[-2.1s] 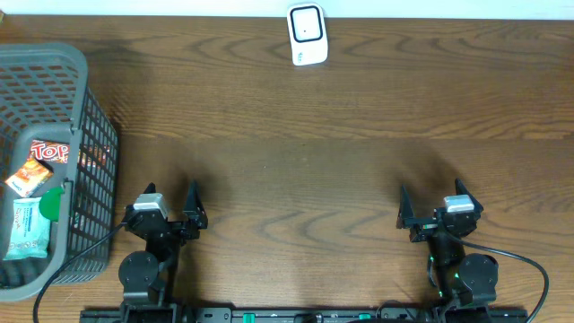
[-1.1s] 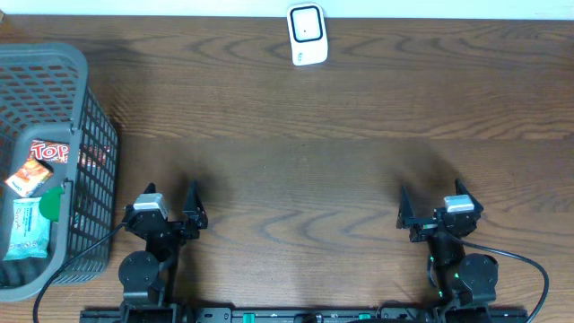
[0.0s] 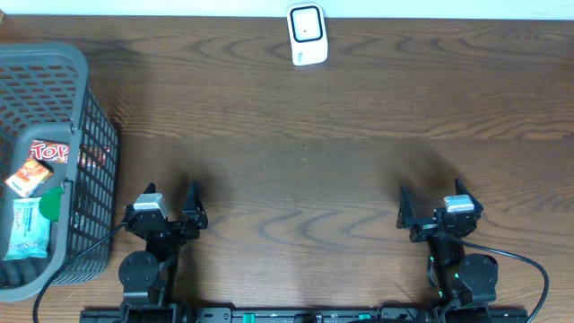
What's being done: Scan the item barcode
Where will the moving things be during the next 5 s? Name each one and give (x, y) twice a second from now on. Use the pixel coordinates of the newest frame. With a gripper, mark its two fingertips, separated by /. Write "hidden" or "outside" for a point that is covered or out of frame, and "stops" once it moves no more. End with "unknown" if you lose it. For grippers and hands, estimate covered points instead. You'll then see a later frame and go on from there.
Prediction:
robot's left gripper: (155, 184)/(194, 183) (155, 184)/(194, 183) (162, 186)/(200, 186) (178, 154)/(214, 155) (180, 135)/(217, 137) (178, 131)/(215, 133) (155, 128)/(197, 127) (127, 133)/(171, 127) (34, 128)/(79, 100) (3, 193)/(21, 147) (38, 208)/(54, 167)

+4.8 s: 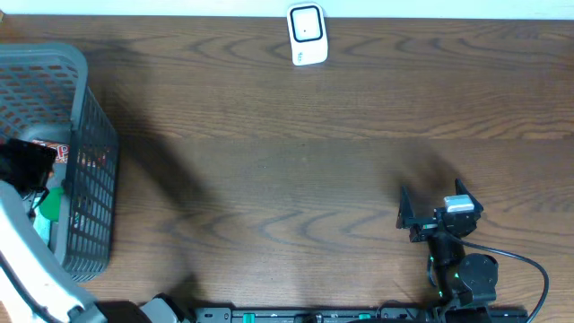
green-lidded jar: (56, 204) (56, 204) (56, 204) (56, 204) (56, 204) hidden (54, 194) (71, 145) (151, 132) hidden hidden
robot's left gripper: (25, 202)/(42, 159) (42, 213)/(56, 171) (29, 212)/(41, 170) (45, 219)/(59, 182) (45, 224)/(60, 188) (59, 232)/(74, 199) (63, 225)/(75, 197) (9, 159)/(17, 122) (149, 141)/(164, 107) (214, 180)/(224, 150) (241, 184)/(241, 155)

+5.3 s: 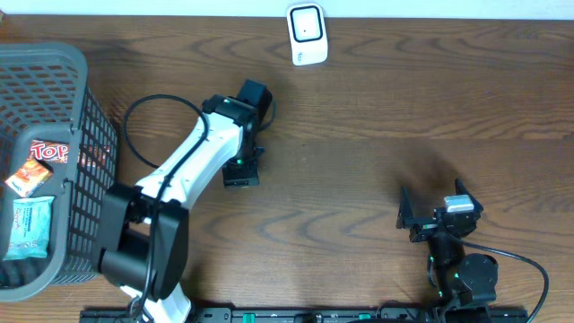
robot's left gripper: (245, 182)/(243, 155) (257, 182)/(260, 146) (175, 110)/(193, 66) outside outside/(7, 180) (16, 228)/(39, 192) (26, 231)/(50, 198) (43, 230)/(46, 226) (44, 214)/(45, 212) (65, 185)/(91, 158) (70, 189)/(88, 159)

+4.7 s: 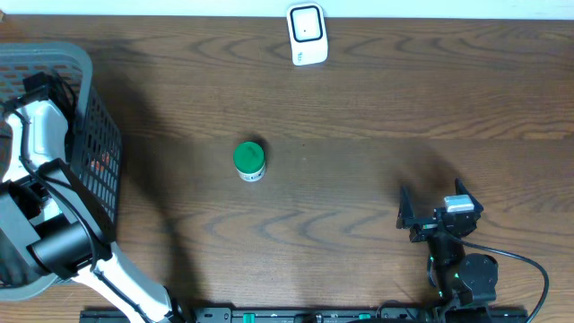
teal wipes packet: hidden hidden hidden hidden (121, 133) (268, 145) (314, 178) stops
robot's left gripper: (66, 185)/(89, 156) (59, 200)/(74, 167) (55, 210)/(68, 180) (47, 205)/(48, 203) (103, 75)/(104, 73) (316, 127)/(319, 127) (317, 157)/(351, 163) outside/(14, 85) outside/(17, 117) outside/(40, 136) (12, 171)/(49, 158)

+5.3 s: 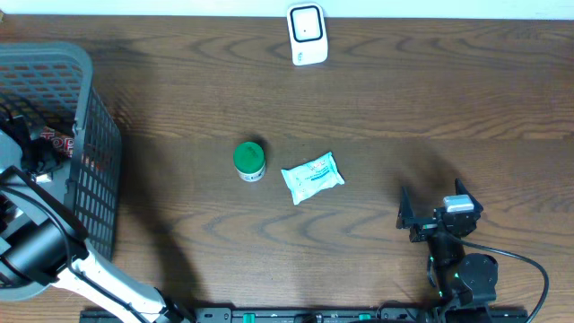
orange tissue pack: (38, 165) hidden hidden (321, 130) (369, 180) (378, 185) stops
red Top chocolate bar: (73, 148) (73, 148) (73, 148) (73, 148) (73, 148) (73, 148) (73, 148) (73, 148) hidden (11, 145) (88, 107)
robot's left gripper: (21, 172)/(53, 161) (22, 154)/(36, 145) (175, 75)/(190, 77) (344, 132)/(357, 139) (365, 165)/(395, 178) (208, 53)/(256, 56) (20, 150)/(45, 110) (75, 175)/(97, 145) (83, 172)/(105, 145) (80, 177)/(82, 175) (16, 113)/(17, 110)

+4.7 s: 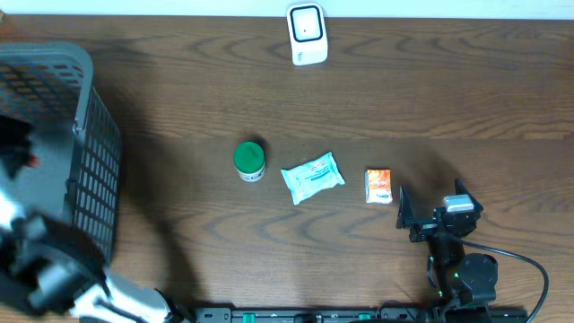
red Top chocolate bar: (11, 145) (139, 81) (270, 72) (328, 124) (351, 145) stops
robot's left gripper: (19, 157)/(20, 154) (118, 93)/(121, 91) (294, 106)/(297, 106) (347, 156)/(349, 157) (333, 140)/(368, 144) (187, 13)/(250, 4) outside outside outside/(7, 68) outside outside/(50, 123)
robot's right gripper: (404, 186)/(453, 180) (404, 186)/(453, 180) (404, 186)/(453, 180) (404, 186)/(453, 180) (404, 186)/(453, 180) (404, 186)/(453, 180) (404, 186)/(453, 180) (402, 185)/(447, 182) (366, 205)/(394, 200) (364, 185)/(395, 186) (349, 153)/(387, 152)

